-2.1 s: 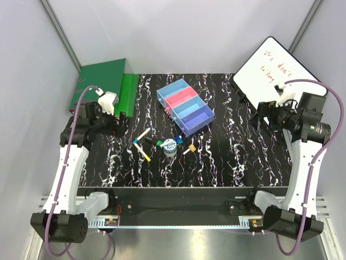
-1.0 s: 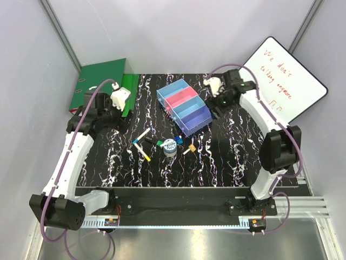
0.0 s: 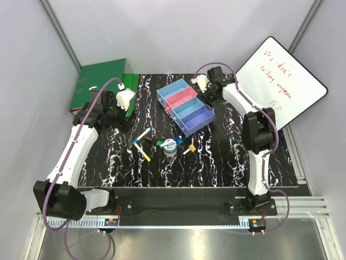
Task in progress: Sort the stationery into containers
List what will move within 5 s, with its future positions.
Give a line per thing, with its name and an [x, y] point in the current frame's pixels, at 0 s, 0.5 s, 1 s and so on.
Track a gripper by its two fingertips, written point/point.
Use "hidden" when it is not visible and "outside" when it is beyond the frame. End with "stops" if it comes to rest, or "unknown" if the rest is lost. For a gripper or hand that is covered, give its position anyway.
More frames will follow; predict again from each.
four-compartment blue, pink and purple organizer: [185, 107] [184, 108] [182, 109] [181, 109] [180, 107] [180, 104] stops
robot's right gripper: [208, 109]/[215, 102] [210, 114]/[212, 111] [209, 111]/[210, 110] [209, 106]/[209, 105] [207, 101]/[208, 99] [206, 97]/[207, 91] [204, 92]/[205, 83] [207, 92]/[210, 80] [188, 103]/[188, 95] [184, 115]/[185, 108] [183, 115]/[183, 110]

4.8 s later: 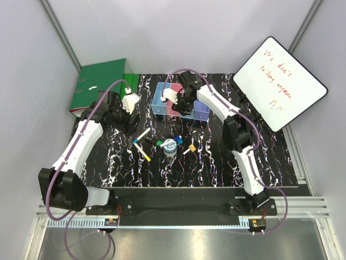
four-compartment blue, pink and purple organizer: [181, 101] [181, 102] [182, 105] [185, 110] stops
robot's right gripper: [183, 115]/[183, 109] [183, 112]/[183, 111] [186, 116]/[186, 116] [188, 121]/[188, 121] [189, 128]/[189, 120] [190, 122]/[190, 112] [189, 132]/[187, 125] [183, 139]/[179, 130] [179, 142]/[176, 134] [177, 140]/[175, 136] [175, 137]/[175, 136]

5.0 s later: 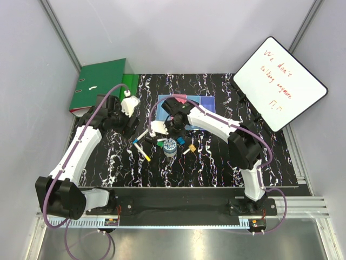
white pen with dark blue cap: [168, 139] [176, 111] [194, 96] [204, 108] [205, 111] [205, 114] hidden hidden [205, 114] stops
robot's right gripper: [175, 137]/[175, 136] [182, 115]/[183, 114] [198, 102]/[199, 102] [207, 114]/[208, 114] [205, 117]/[209, 116] [205, 116]/[210, 114] [210, 114]/[212, 108] [199, 139]/[203, 134] [190, 143]/[197, 137] [192, 150]/[199, 143] [189, 153]/[196, 146]

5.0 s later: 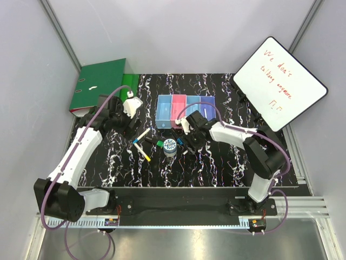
small orange eraser: hidden [191, 148] hidden hidden hidden hidden hidden hidden [191, 108] hidden [191, 108]
robot's left gripper: [122, 120]/[136, 133] [122, 122]/[136, 135] [121, 121]/[135, 134] [121, 121]/[135, 134] [121, 122]/[135, 134] [121, 122]/[135, 135] [121, 121]/[135, 134] [121, 121]/[134, 134] [120, 120]/[133, 134] [116, 125]/[130, 139] [112, 130]/[129, 141]
robot's right gripper: [190, 152]/[196, 146] [191, 148]/[191, 147] [191, 134]/[191, 133] [193, 103]/[194, 103] [191, 104]/[192, 104] [193, 107]/[195, 106] [192, 108]/[196, 105] [194, 105]/[198, 102] [190, 119]/[197, 106] [179, 147]/[178, 130] [171, 154]/[168, 137]

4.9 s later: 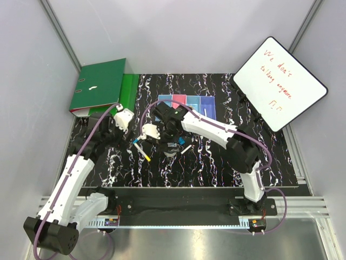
round blue and white tub: [170, 148] [170, 148] [172, 144] [183, 121] [189, 105] [192, 108] [193, 111] [195, 114] [195, 114] [195, 114] hidden
robot's left gripper: [112, 130]/[129, 141] [112, 129]/[129, 141] [112, 129]/[129, 141] [112, 132]/[129, 143] [114, 133]/[130, 144] [117, 133]/[132, 144] [117, 131]/[133, 142] [118, 131]/[133, 142] [118, 129]/[134, 140] [119, 127]/[133, 139] [119, 126]/[133, 139]
robot's right gripper: [171, 152]/[168, 136] [170, 153]/[169, 141] [171, 151]/[169, 139] [175, 131]/[177, 118] [186, 109]/[191, 98] [193, 107]/[198, 97] [192, 115]/[197, 105] [193, 120]/[197, 110] [191, 117]/[197, 105] [194, 108]/[200, 94] [206, 146]/[203, 132]

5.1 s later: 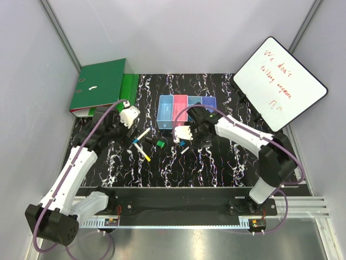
white pen with dark red cap: [188, 148] [188, 148] [188, 148] [188, 148] [187, 147] [187, 148] [185, 122] [197, 100] [207, 101] [207, 110] [206, 112]
robot's left gripper: [118, 126]/[133, 139] [118, 126]/[133, 139] [119, 125]/[133, 138] [119, 124]/[134, 136] [119, 124]/[134, 136] [119, 121]/[133, 134] [117, 121]/[132, 134] [118, 121]/[132, 136] [122, 119]/[134, 134] stops
robot's right gripper: [203, 144]/[200, 130] [199, 144]/[195, 132] [197, 147]/[193, 137] [196, 145]/[192, 138] [194, 143]/[194, 142] [197, 148]/[197, 147] [191, 130]/[191, 129] [201, 109]/[202, 108] [209, 110]/[210, 110] [209, 117]/[210, 117] [208, 118]/[212, 117]

